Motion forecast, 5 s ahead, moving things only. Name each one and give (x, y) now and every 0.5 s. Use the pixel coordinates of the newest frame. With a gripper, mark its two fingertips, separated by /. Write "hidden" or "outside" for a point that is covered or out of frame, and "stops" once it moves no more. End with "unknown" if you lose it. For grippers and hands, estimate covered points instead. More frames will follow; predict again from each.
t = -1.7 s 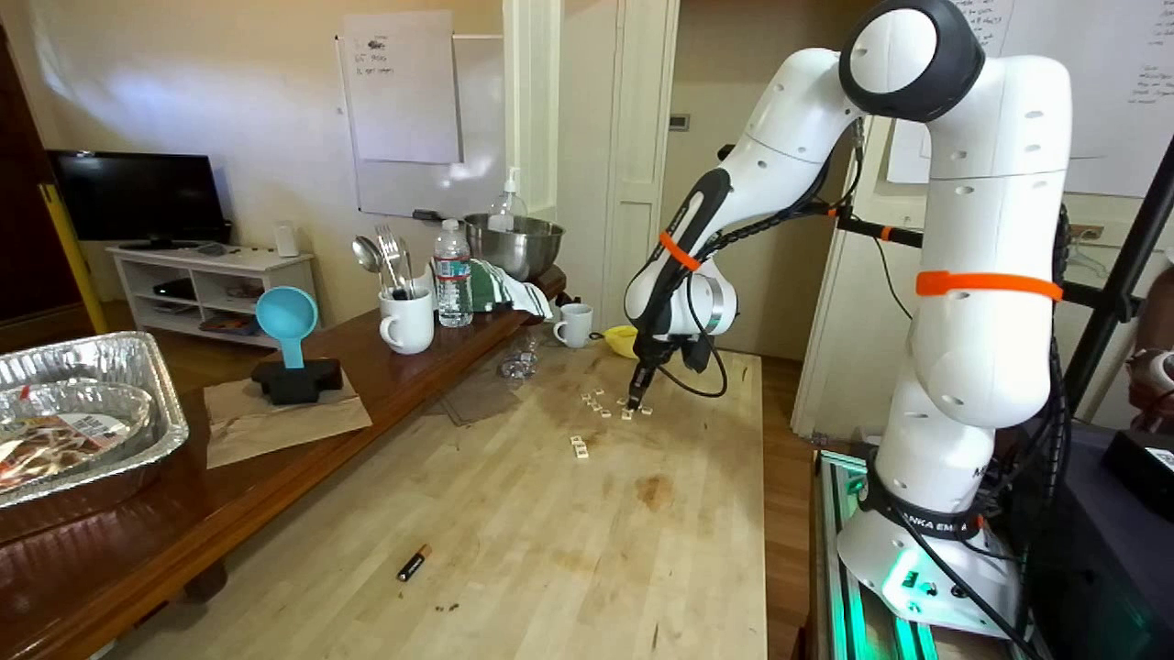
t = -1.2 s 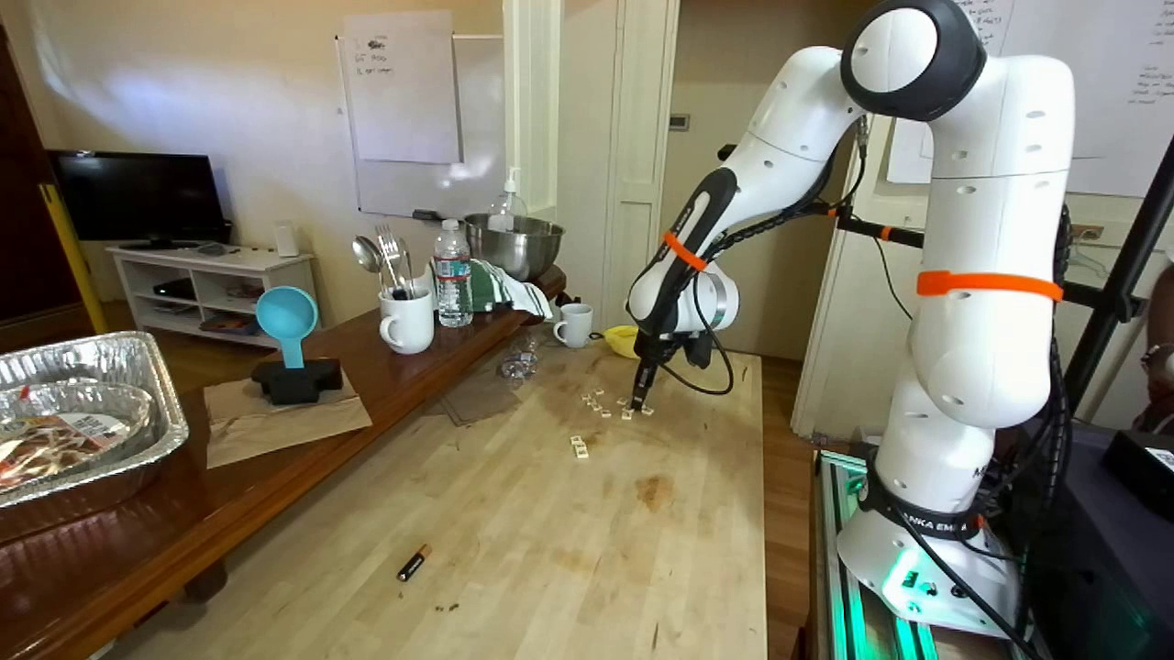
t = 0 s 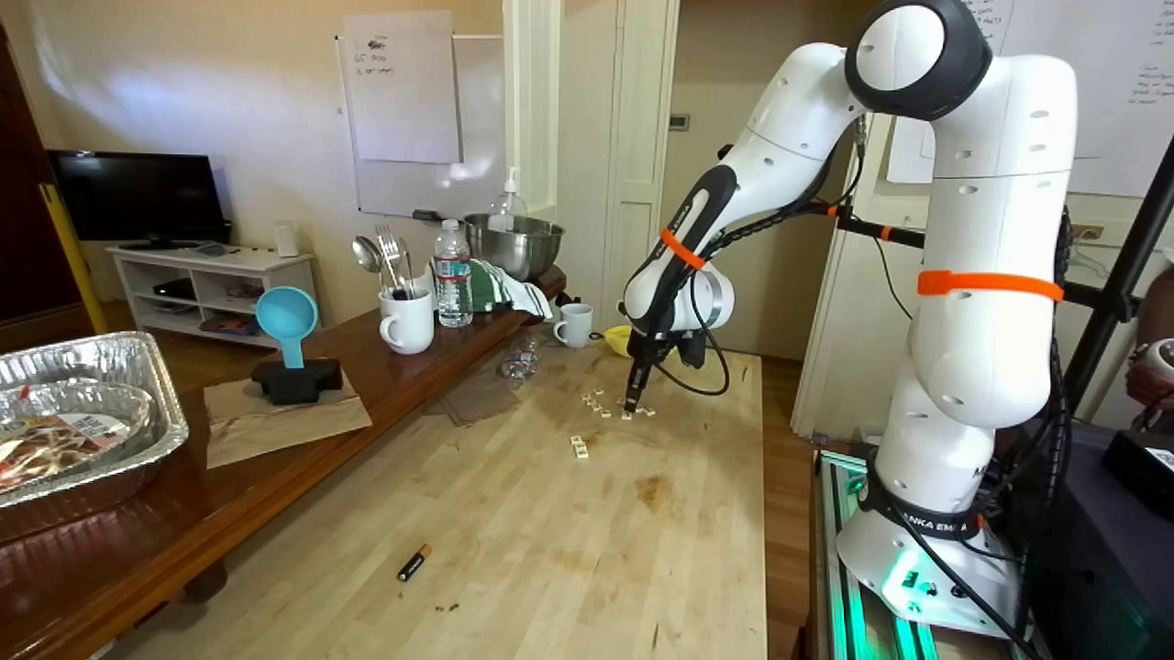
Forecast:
small cream letter tile: (633, 409) (629, 409) (625, 409) (619, 412) (609, 419) (601, 422) (590, 426) (580, 432) stops
gripper: (629, 410)/(629, 411) (623, 407)/(623, 407) (623, 408)/(623, 408) (617, 410)/(617, 410) (604, 417)/(604, 417) (597, 419)/(597, 419) (585, 423)/(585, 423) (574, 426)/(574, 426) stops

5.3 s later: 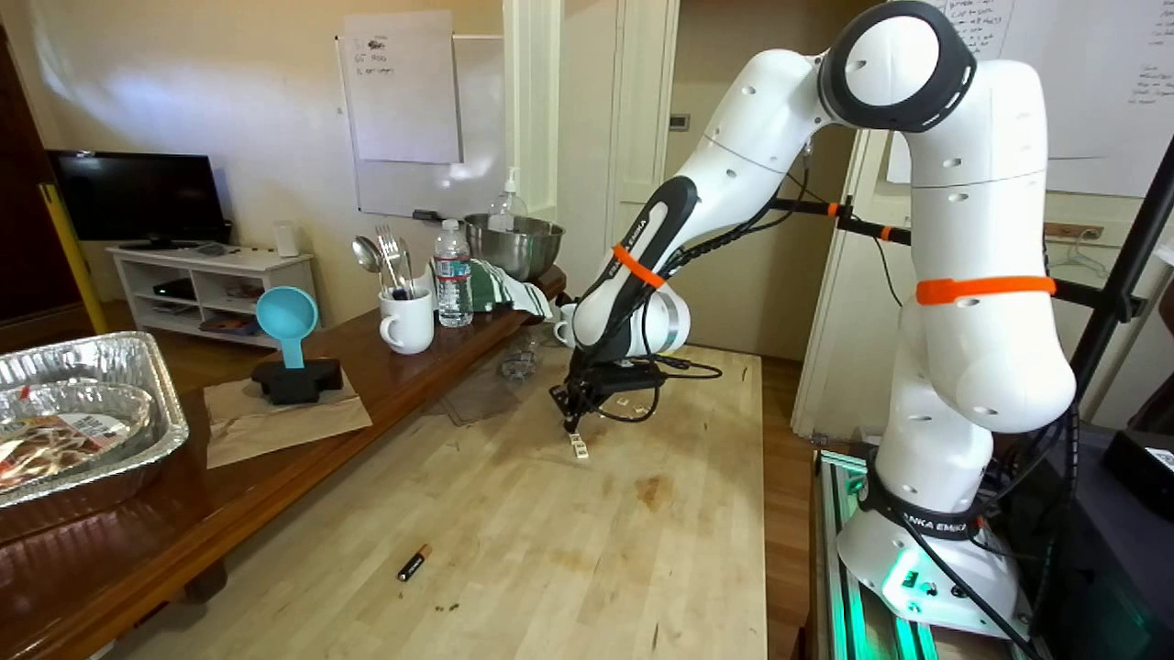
gripper: (569, 429)/(569, 429) (568, 430)/(568, 430) (568, 430)/(568, 430) (569, 430)/(568, 430) (571, 430)/(571, 430) (568, 423)/(567, 424) (562, 421)/(562, 421) (577, 413)/(567, 418) (590, 395)/(580, 413) (592, 390)/(599, 411) (591, 387)/(604, 409)

